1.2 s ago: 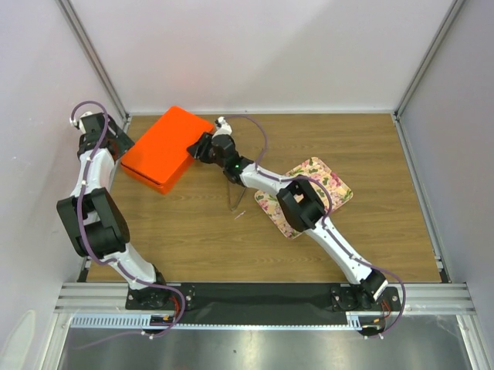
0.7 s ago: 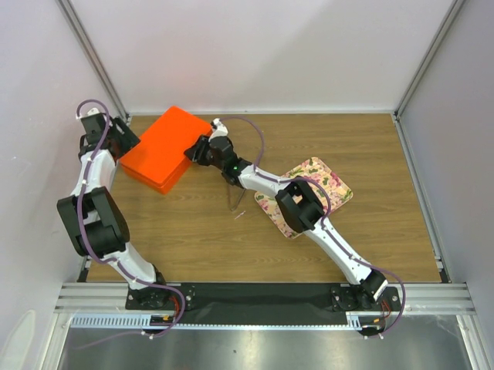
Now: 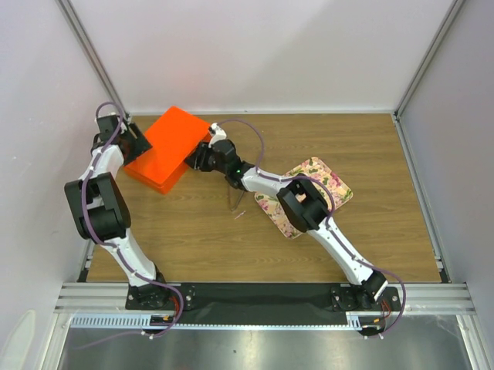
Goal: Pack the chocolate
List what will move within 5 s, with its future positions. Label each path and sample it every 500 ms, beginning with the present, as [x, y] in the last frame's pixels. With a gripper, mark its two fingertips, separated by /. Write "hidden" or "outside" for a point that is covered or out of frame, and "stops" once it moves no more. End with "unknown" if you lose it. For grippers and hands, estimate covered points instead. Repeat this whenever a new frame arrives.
robot's left gripper: [135, 158]/[150, 147] [125, 164]/[141, 153] [139, 141]/[142, 139] [139, 150]/[139, 150] [135, 146]/[135, 146] [136, 149]/[136, 149] [165, 116]/[165, 116] [178, 127]/[178, 127] [182, 120]/[182, 120] [184, 120]/[207, 119] [208, 167]/[228, 179]
robot's right gripper: [186, 161]/[193, 161] [188, 155]/[195, 155] [207, 149]/[214, 148] [213, 148]/[219, 146] [213, 149]/[219, 147] [215, 152]/[221, 150] [217, 157]/[222, 156] [222, 161]/[226, 159] [227, 158]/[232, 156] [265, 153]/[292, 149] [305, 167]/[334, 169]

